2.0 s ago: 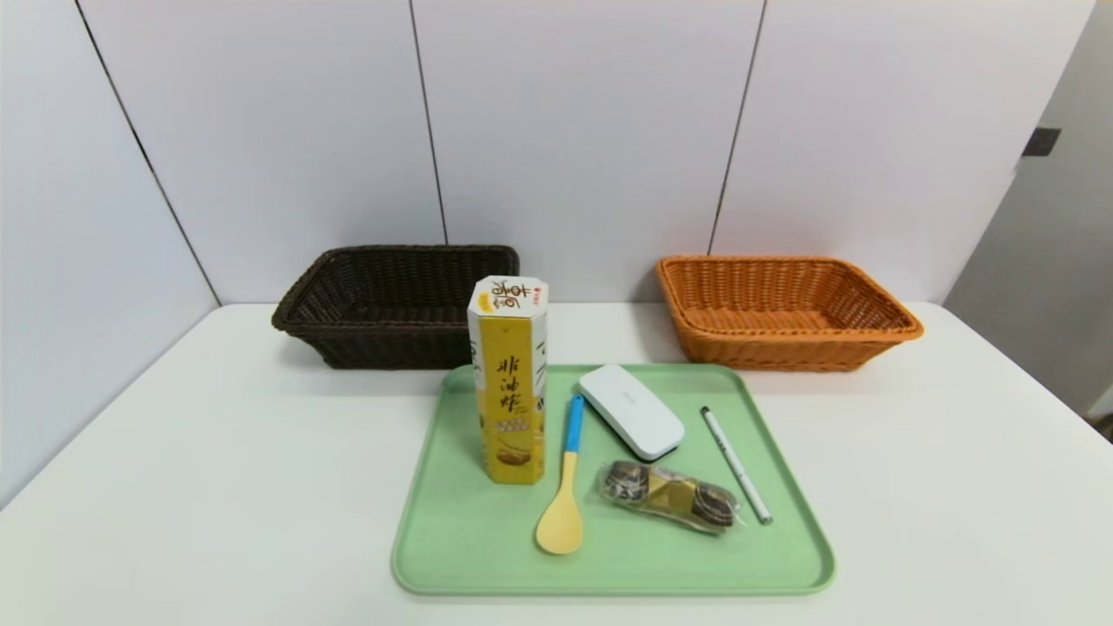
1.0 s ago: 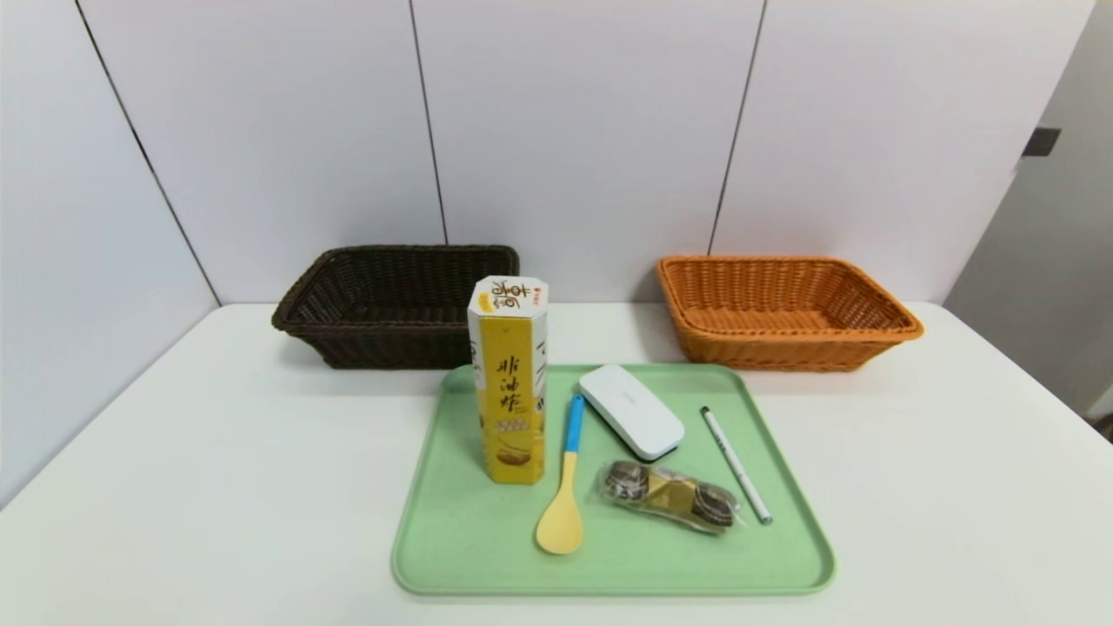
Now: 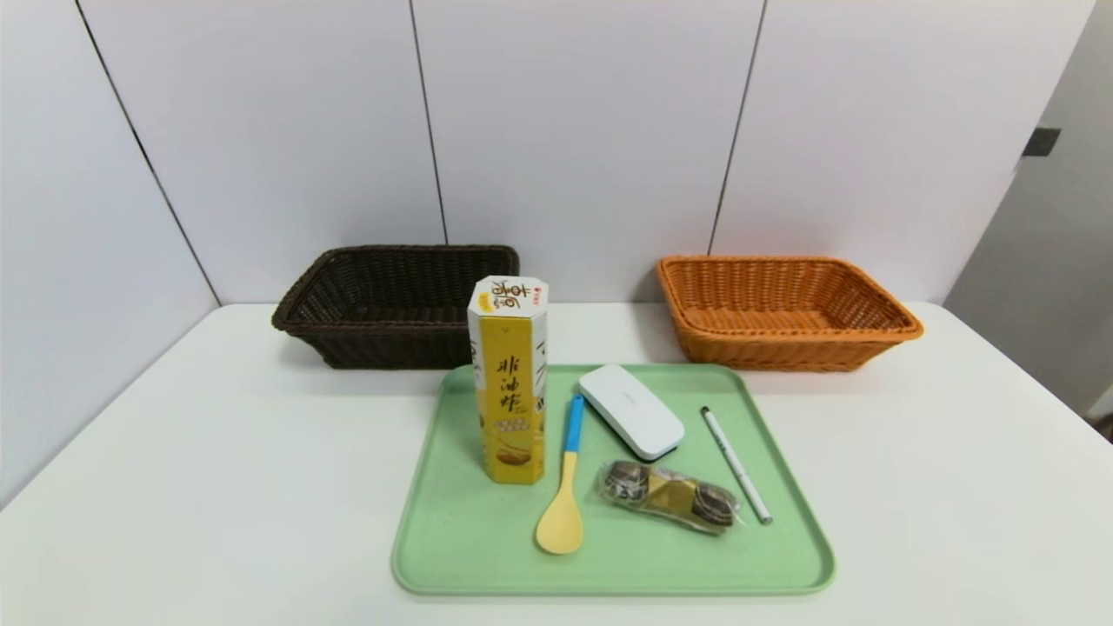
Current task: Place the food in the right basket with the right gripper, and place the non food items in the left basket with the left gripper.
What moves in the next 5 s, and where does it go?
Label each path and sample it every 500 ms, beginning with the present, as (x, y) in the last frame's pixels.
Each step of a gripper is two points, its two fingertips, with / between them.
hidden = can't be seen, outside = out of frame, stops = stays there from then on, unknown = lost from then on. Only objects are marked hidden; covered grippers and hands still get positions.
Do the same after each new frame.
yellow chip box: (510, 381) (510, 381) (510, 381) (510, 381) (509, 381) (506, 379) (507, 378) (511, 379) (509, 372) (503, 353) (548, 289)
robot's left gripper: outside outside/(49, 448) (36, 403)/(160, 408) (90, 425)/(198, 442) (94, 431)/(201, 452) (93, 436)/(201, 457) (96, 447)/(203, 469) (95, 447)/(203, 469) (95, 448)/(203, 469) (93, 448)/(201, 470) (82, 445)/(191, 468)
robot's right gripper: outside outside (993, 384)/(1072, 352) (832, 376)/(872, 310) (619, 402)/(658, 317) (500, 419)/(547, 331) (462, 384)/(519, 312) (452, 372)/(510, 308) (460, 364)/(514, 305) (475, 341)/(503, 311) (498, 239)/(532, 219)

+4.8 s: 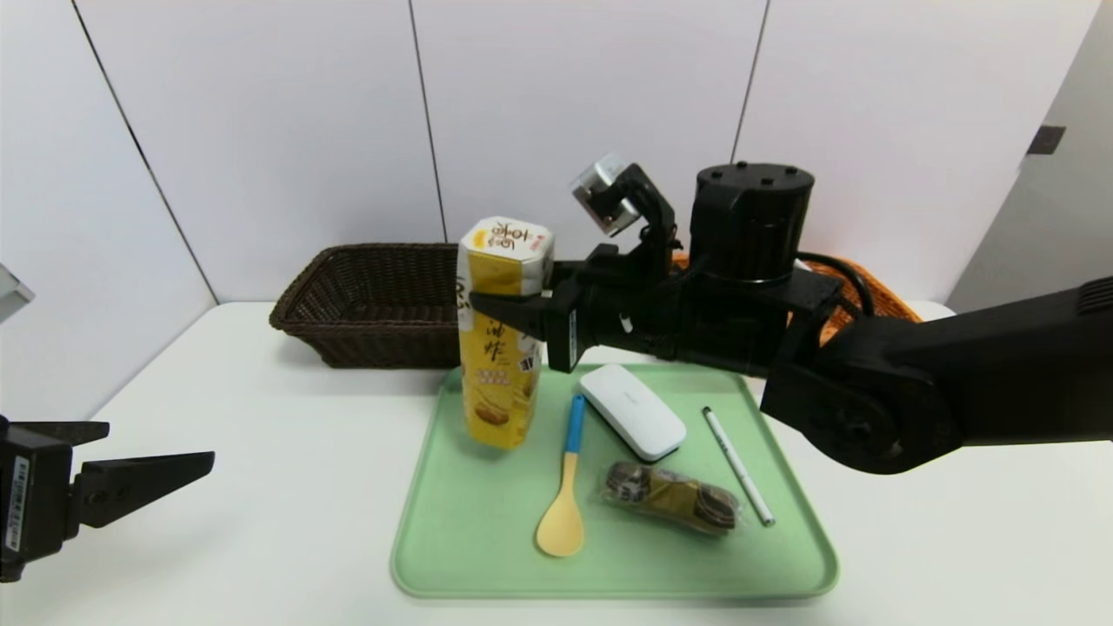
yellow chip box: (501, 330) (619, 227) (730, 143) (788, 189) (792, 231) (790, 246) (790, 252) stops
robot's left gripper: (87, 449)/(195, 471) (78, 443)/(188, 466) (78, 440)/(187, 464) (82, 432)/(191, 455) (93, 438)/(200, 461) (96, 444)/(203, 467) (95, 444)/(202, 467) (85, 453)/(194, 476) (81, 446)/(190, 471) (101, 446)/(208, 470) (185, 391)/(286, 415)
robot's right gripper: (476, 299)/(507, 273) (567, 156)/(604, 145) (731, 94)/(769, 89) (785, 158)/(821, 154) (781, 197)/(814, 194) (767, 220)/(806, 215) (762, 213)/(817, 206) (817, 175)/(886, 172) (968, 124)/(1056, 129) (1051, 207)/outside (1035, 334)/outside

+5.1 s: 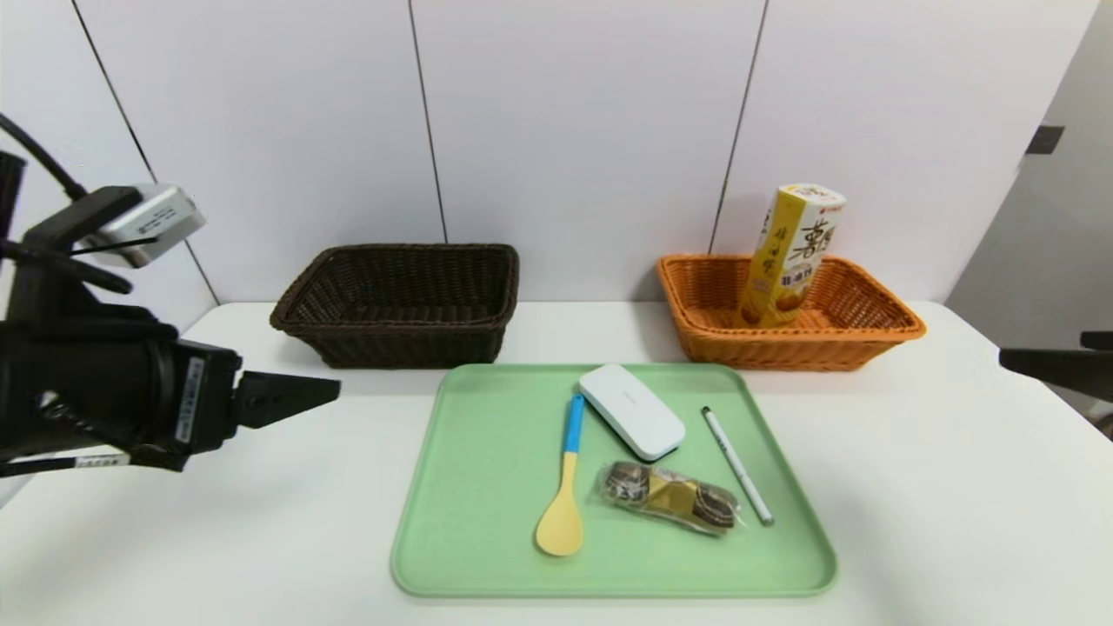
yellow spoon with blue handle: (565, 480) (565, 480) (565, 480) (565, 480) (565, 480) (565, 480) (565, 480) (565, 480) (565, 480) (561, 478) (532, 456)
robot's left gripper: (227, 375)/(327, 396) (364, 368)/(464, 381) (471, 394)/(566, 410) (497, 412)/(585, 433) (503, 423)/(589, 443) (504, 440)/(589, 459) (505, 444)/(590, 461) (508, 447)/(595, 461) (508, 451)/(591, 464) (543, 457)/(555, 459) (531, 439)/(536, 440)
robot's right gripper: (1022, 363)/(1102, 345) (1004, 402)/(1080, 377) (994, 413)/(1070, 389) (982, 424)/(1059, 399) (978, 433)/(1055, 407) (976, 443)/(1053, 417) stops

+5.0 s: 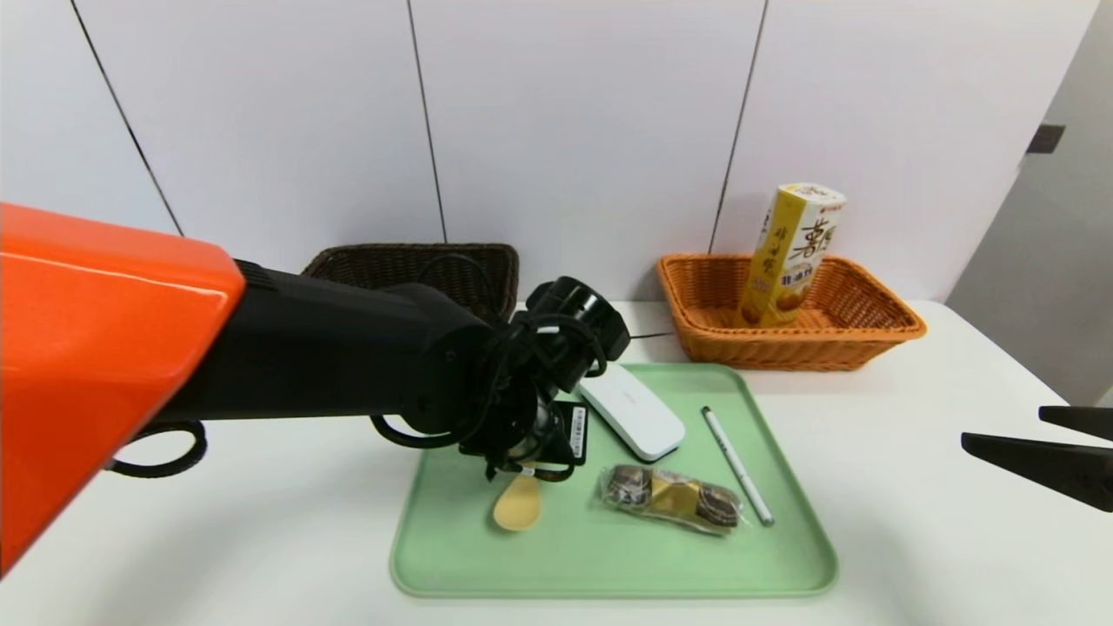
yellow spoon with blue handle: (532, 456) (483, 353) (418, 286) (384, 264) (375, 261) (374, 266) (384, 285) (391, 297) hidden hidden hidden
robot's left gripper: (531, 439)/(536, 440) (494, 333)/(501, 334) (432, 267)/(437, 271) (407, 246)/(411, 251) (396, 243)/(398, 248) (393, 266)/(395, 270) (398, 276)/(400, 280) (389, 260)/(411, 292) (374, 215)/(426, 250) (364, 228)/(443, 244) (367, 296)/(466, 315)
robot's right gripper: (981, 449)/(1058, 421) (985, 446)/(1062, 419) (988, 445)/(1066, 418) (990, 446)/(1068, 418) (993, 451)/(1071, 422) (997, 459)/(1077, 429) (997, 460)/(1077, 431) (997, 460)/(1077, 431) (1003, 460)/(1083, 432) (1005, 469)/(1085, 440) (975, 407)/(1050, 378)

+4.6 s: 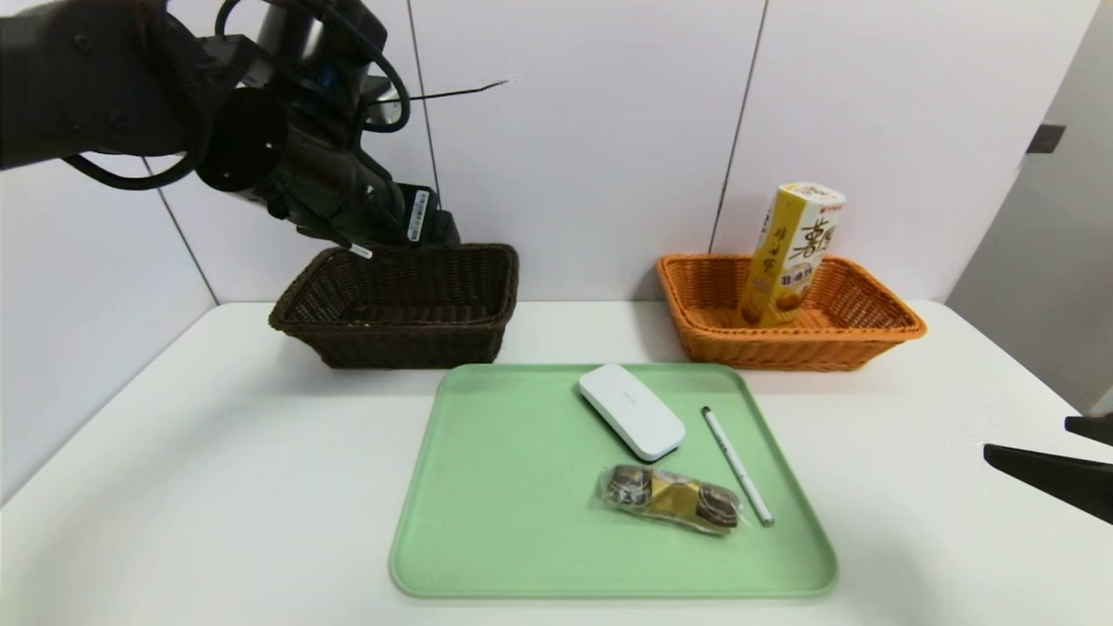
clear packet of chocolate cookies: (671, 497) (671, 497) (671, 497) (671, 497) (671, 497) (671, 497) (671, 497) (671, 497) (670, 499) (684, 480) (745, 415)
robot's left gripper: (365, 234)/(449, 247) (365, 313)/(467, 335) (350, 376)/(458, 420) (353, 387)/(461, 438) (361, 387)/(469, 436) stops
robot's right gripper: (1005, 462)/(1084, 434) (958, 403)/(1030, 371) (831, 448)/(879, 380) (732, 503)/(768, 418) (696, 517)/(734, 435) (668, 542)/(706, 459) (657, 552)/(694, 471) (659, 552)/(689, 478) (674, 520)/(676, 515) (681, 513)/(683, 508) (765, 410)/(767, 405)

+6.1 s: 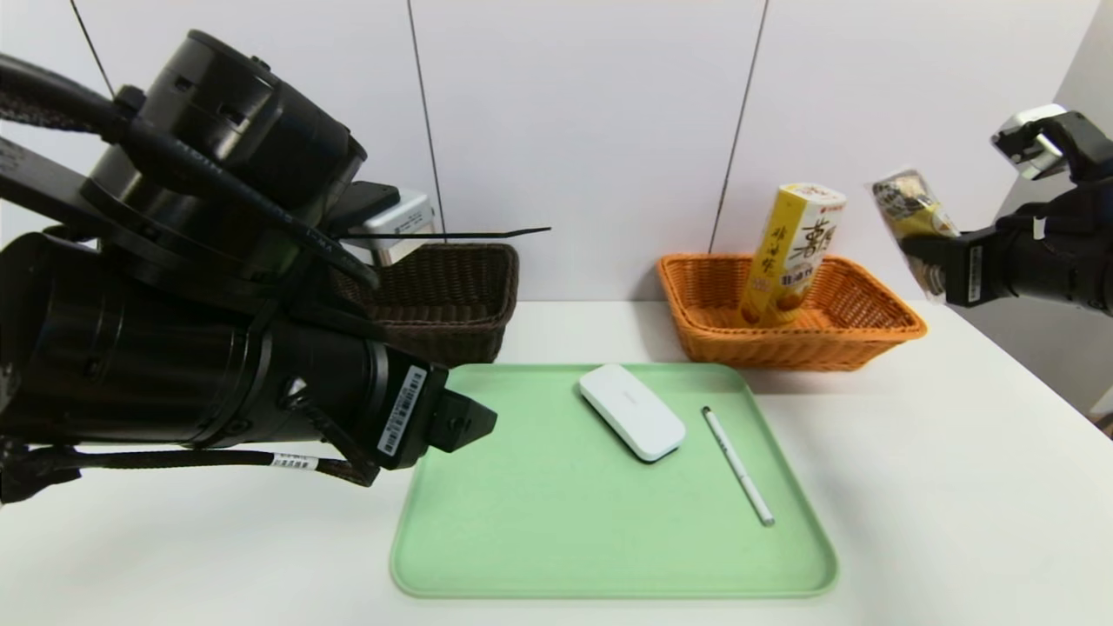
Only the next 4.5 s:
clear packet of chocolate cookies: (920, 233) (918, 229) (893, 238) (871, 257) (847, 283) (824, 310) stops
robot's left gripper: (373, 377)/(481, 423) (370, 380)/(478, 425) (372, 383)/(479, 429) (379, 388)/(485, 434) (380, 389)/(485, 434) (380, 388)/(485, 433) (371, 380)/(479, 424) (383, 347)/(493, 386) (433, 318)/(539, 357) (522, 288)/(614, 340)
robot's right gripper: (914, 251)/(920, 249) (917, 236)/(922, 235) (890, 246)/(895, 246) (866, 266)/(871, 266) (846, 285)/(851, 285) (830, 288)/(864, 284) (855, 254)/(919, 249) (968, 230)/(1063, 233) (1037, 270)/outside (1036, 299)/outside

